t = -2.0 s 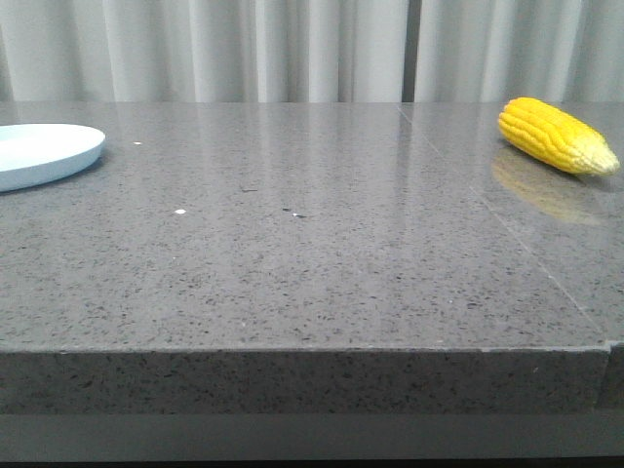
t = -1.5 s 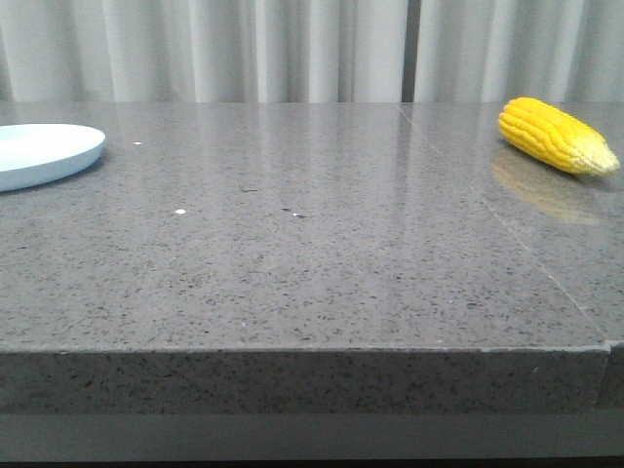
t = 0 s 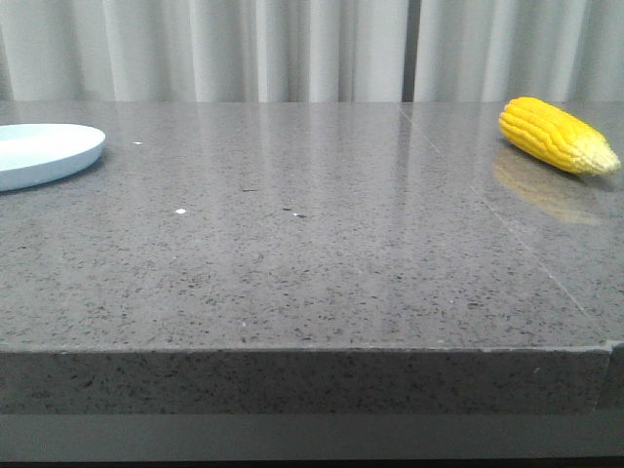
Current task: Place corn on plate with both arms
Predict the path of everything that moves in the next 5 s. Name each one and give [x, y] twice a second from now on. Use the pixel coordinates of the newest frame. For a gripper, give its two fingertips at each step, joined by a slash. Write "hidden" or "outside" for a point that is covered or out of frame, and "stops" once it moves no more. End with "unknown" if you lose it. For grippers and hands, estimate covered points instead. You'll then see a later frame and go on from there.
light blue plate: [1, 157] [1, 157] [1, 157] [1, 157] [1, 157] [7, 157] [10, 153] [81, 161] [169, 171] [257, 182] [276, 189]
robot's left gripper: outside outside outside outside outside outside outside outside outside [195, 105]/[196, 105] [174, 106]/[210, 99]

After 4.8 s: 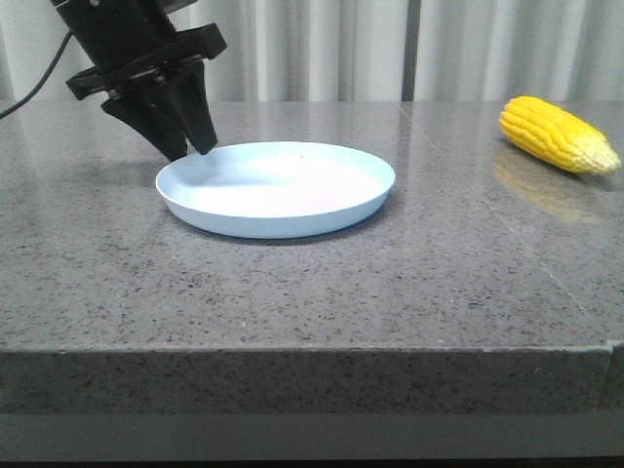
yellow corn cob: [557, 137] [557, 137] [557, 137] [557, 137] [557, 137] [557, 137] [557, 137] [557, 137] [558, 137] [552, 108] [442, 101]
robot's left gripper: [185, 115]/[208, 110] [117, 26]/[159, 23] outside outside outside stops
robot's right gripper: outside outside outside outside outside outside outside [551, 71]/[621, 73] [526, 147]/[587, 146] [538, 130]/[577, 130] [430, 63]/[469, 65]

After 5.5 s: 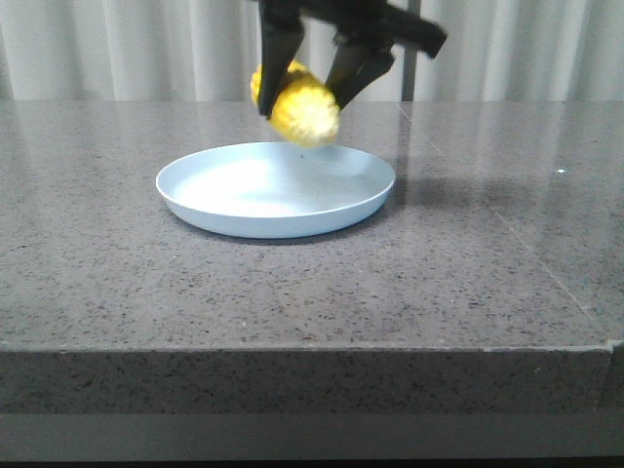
yellow corn cob: [295, 103] [283, 155] stops
robot's right gripper: [279, 115]/[327, 125] [258, 148]/[332, 162] outside outside outside outside outside stops

